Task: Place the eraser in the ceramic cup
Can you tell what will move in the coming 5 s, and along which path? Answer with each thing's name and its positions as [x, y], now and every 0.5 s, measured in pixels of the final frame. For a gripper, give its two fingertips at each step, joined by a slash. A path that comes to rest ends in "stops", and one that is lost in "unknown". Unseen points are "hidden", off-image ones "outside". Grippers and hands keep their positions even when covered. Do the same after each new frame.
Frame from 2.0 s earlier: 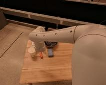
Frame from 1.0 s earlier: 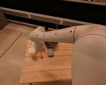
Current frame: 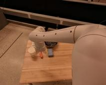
robot's right gripper: [37, 55]/[48, 54] [34, 47]/[45, 44] [32, 45]/[43, 41] [34, 40]/[44, 38] [35, 39]/[44, 37] [35, 39]/[44, 37] [35, 40]/[44, 39] [36, 41]/[43, 40] [36, 41]/[43, 40] [35, 41]/[43, 40] [35, 43]/[42, 41]

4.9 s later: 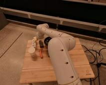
black eraser: [41, 44] [41, 44] [41, 44] [41, 44] [41, 44] [41, 44] [41, 44] [39, 41] [37, 37] [38, 38] [42, 39]
black bowl: [51, 42] [51, 42] [51, 42] [51, 42] [51, 42] [52, 41] [53, 42] stops
robot's right gripper: [35, 42]/[42, 41] [36, 43]/[43, 42] [37, 43]/[44, 42] [37, 43]/[44, 42] [38, 44]/[45, 43] [38, 44]/[44, 43] [41, 44]/[41, 44] [39, 39]/[40, 39] [38, 36]/[39, 36] [38, 36]/[39, 36] [43, 39]/[44, 38]

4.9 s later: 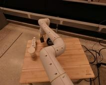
black eraser: [42, 39] [42, 40] [41, 42] [39, 42] [38, 41] [38, 40] [37, 41] [35, 41] [34, 42] [34, 43] [34, 44]
robot's right gripper: [43, 38]/[43, 38] [43, 39]/[44, 39] [41, 42]/[41, 42] [39, 42]/[40, 42] [38, 40]/[39, 40] [38, 40]/[39, 39] [38, 40]/[38, 40] [35, 41]/[36, 41] [36, 42]/[36, 41] [36, 43]/[37, 42] [34, 42]/[34, 42]

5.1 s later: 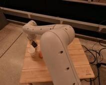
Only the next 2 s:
black eraser: [34, 44] [31, 44] [29, 46] [29, 48] [30, 48]
robot's right gripper: [33, 42]/[33, 42] [30, 42]/[30, 42] [27, 44]/[27, 43] [27, 45]/[28, 45] [28, 45]/[28, 45]

